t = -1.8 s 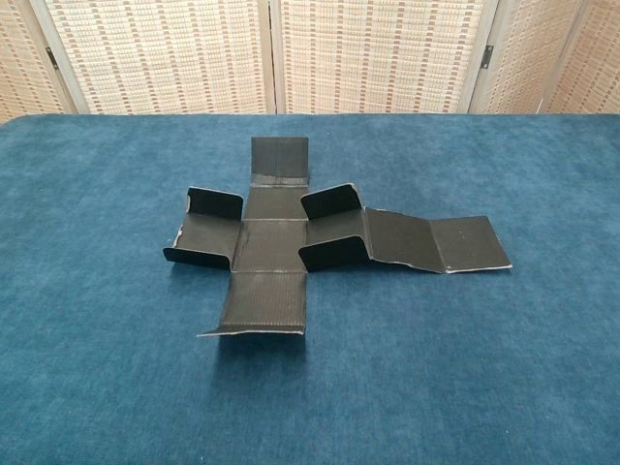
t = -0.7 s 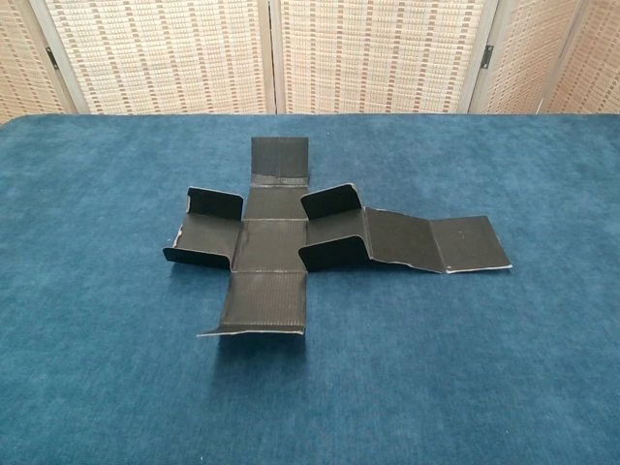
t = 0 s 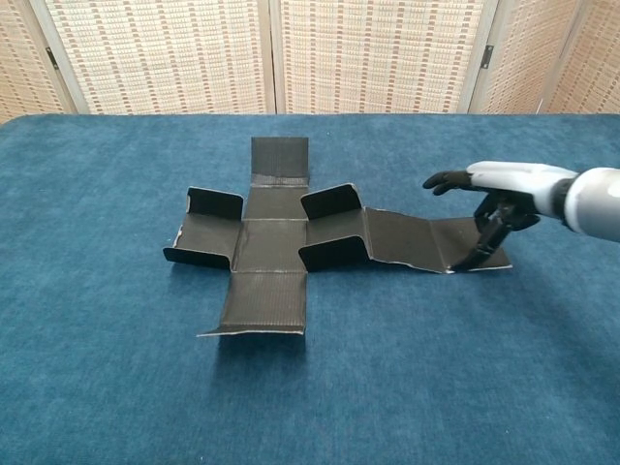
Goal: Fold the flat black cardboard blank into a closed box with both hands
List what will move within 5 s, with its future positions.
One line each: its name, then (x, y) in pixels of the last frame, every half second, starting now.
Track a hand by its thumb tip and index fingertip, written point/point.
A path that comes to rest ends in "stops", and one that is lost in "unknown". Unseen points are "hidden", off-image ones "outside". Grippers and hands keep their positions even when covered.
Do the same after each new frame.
black cardboard box: (310, 240) (310, 240) (310, 240) (304, 239) (289, 242) (277, 245) (272, 246) (269, 252) (265, 255) (257, 250) (248, 245)
left robot hand: outside outside outside outside (89, 230)/(127, 138) (108, 246)/(147, 158) (138, 264)/(173, 176) (168, 270)/(203, 176) (190, 279)/(225, 184) (201, 294)/(226, 204) (207, 297)/(218, 214)
right robot hand: (452, 269)/(424, 186) (414, 268)/(388, 197) (402, 272)/(380, 201) (387, 262)/(369, 198) (374, 254)/(348, 188) (362, 250)/(332, 182) (357, 250)/(324, 183) (348, 237)/(299, 175) (336, 220)/(265, 167) (320, 213)/(237, 170) (306, 214)/(216, 164)

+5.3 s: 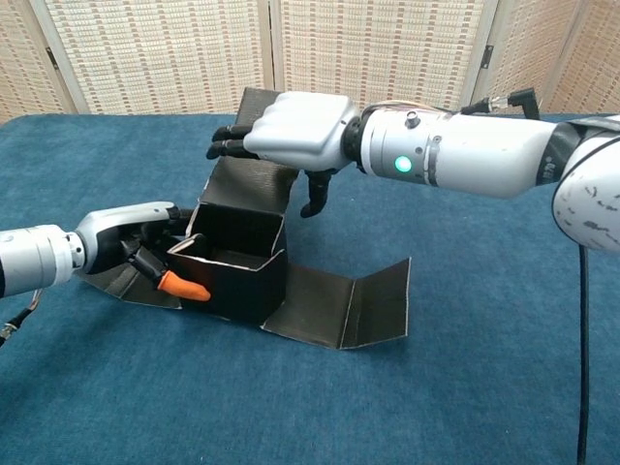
black cardboard box: (244, 242) (221, 224) (181, 146) (160, 87) (165, 98) (166, 108) (188, 162) (215, 221) (224, 247) (223, 253) (221, 256)
left robot hand: (208, 295)/(215, 216) (181, 261)/(181, 193) (148, 175)/(143, 137) (133, 98)/(131, 84) (140, 120)/(136, 98) (144, 140)/(140, 106) (165, 203)/(163, 145) (189, 267)/(195, 192) (198, 298)/(209, 216) (198, 309)/(209, 222) (197, 313)/(208, 226)
right robot hand: (303, 214)/(208, 155) (343, 165)/(274, 77) (434, 101)/(483, 67) (372, 98)/(419, 73) (259, 43)/(269, 0) (218, 72)/(212, 0) (235, 177)/(172, 82) (260, 259)/(183, 188) (272, 284)/(203, 228) (273, 284)/(219, 239) (271, 278)/(219, 236)

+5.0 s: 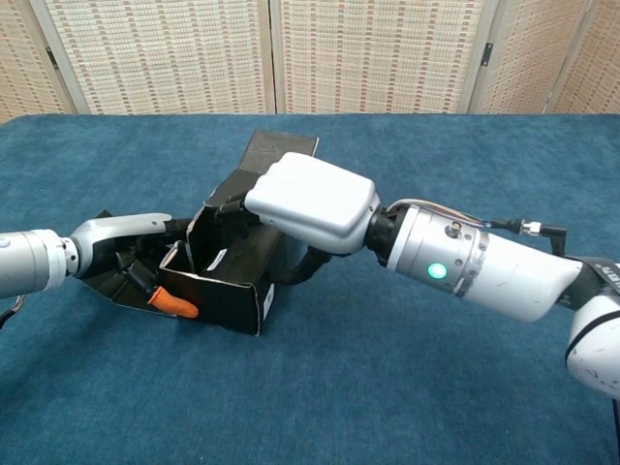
black cardboard box: (221, 256) (221, 257) (221, 256) (224, 257) (225, 256) (227, 248) (229, 245) (229, 246) (229, 246) (229, 246) (221, 201)
left robot hand: (197, 313)/(208, 226) (197, 316)/(208, 227) (198, 313)/(210, 226) (201, 314)/(212, 229) (201, 312)/(212, 229) (200, 305)/(207, 221) (183, 292)/(198, 201) (156, 275)/(186, 172) (135, 255)/(161, 146) (129, 241)/(152, 134) (98, 210)/(116, 109)
right robot hand: (271, 278)/(219, 235) (273, 281)/(221, 240) (280, 284)/(231, 247) (287, 298)/(242, 266) (286, 300)/(242, 267) (297, 286)/(246, 239) (318, 279)/(268, 198) (340, 275)/(299, 152) (312, 301)/(325, 210) (250, 303)/(287, 222) (234, 240)/(279, 183)

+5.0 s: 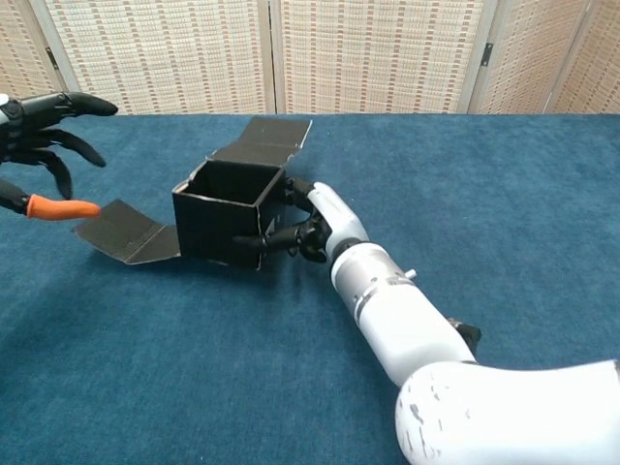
black cardboard box: (221, 201) (227, 121) (240, 107) (229, 163) (218, 193) (224, 214) (235, 236) (238, 253) (236, 247) (237, 233) (245, 220)
left robot hand: (98, 210)/(116, 109) (113, 258)/(137, 211) (147, 215)/(169, 167) (114, 142)/(141, 89) (136, 167)/(178, 113) (165, 204)/(203, 167) (187, 243)/(220, 220) (194, 268)/(221, 248) (191, 262)/(213, 253) (187, 250)/(213, 225) (173, 248)/(218, 160)
right robot hand: (234, 240)/(279, 183) (236, 142)/(287, 115) (264, 132)/(306, 109) (262, 194)/(304, 152) (246, 229)/(285, 172) (248, 261)/(279, 189) (257, 291)/(280, 210) (260, 311)/(278, 226) (257, 310)/(278, 225) (257, 294)/(281, 213) (259, 278)/(288, 203)

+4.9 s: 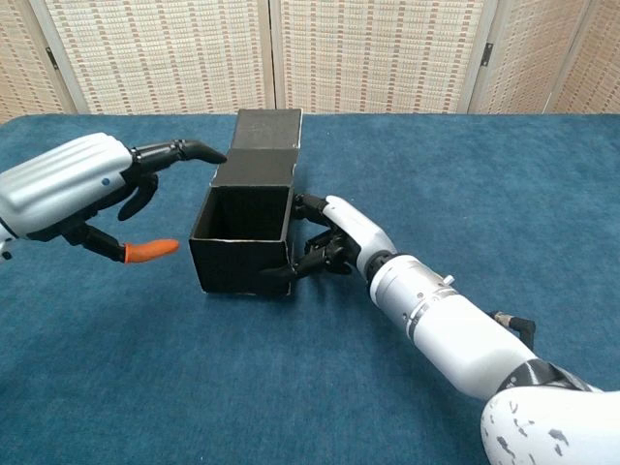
black cardboard box: (245, 219) (243, 227) (244, 231) (244, 231) (245, 226) (250, 207) (250, 201) (240, 227) (231, 232) (232, 238) (235, 236)
left robot hand: (177, 245)/(225, 160) (157, 260)/(192, 161) (166, 266)/(194, 182) (186, 274)/(208, 201) (205, 278)/(212, 207) (214, 263)/(215, 192) (210, 257)/(214, 180) (202, 260)/(210, 192) (197, 261)/(199, 201) (188, 275)/(199, 194) (125, 254)/(154, 160)
right robot hand: (261, 273)/(289, 201) (254, 299)/(288, 209) (286, 283)/(308, 189) (364, 202)/(383, 114) (394, 159)/(419, 82) (368, 202)/(385, 148) (293, 167)/(307, 126) (230, 168)/(246, 107) (222, 204)/(219, 127) (222, 237)/(204, 155) (243, 250)/(216, 190)

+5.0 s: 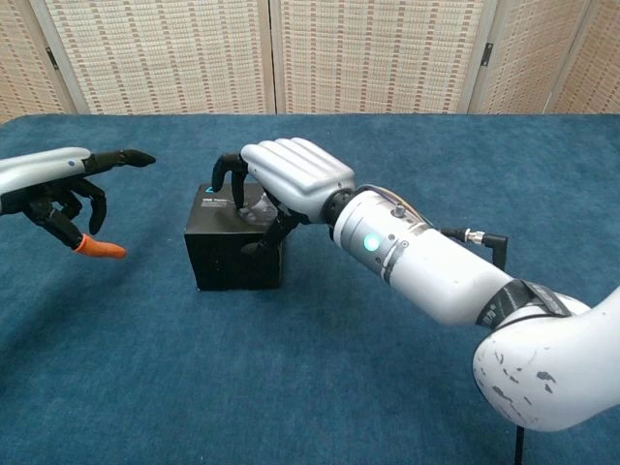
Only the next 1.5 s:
left robot hand: (125, 254)/(154, 160) (99, 248)/(131, 149) (46, 234)/(76, 133) outside
right robot hand: (243, 250)/(216, 190) (252, 240)/(230, 186) (334, 199)/(284, 76) (524, 180)/(488, 47)

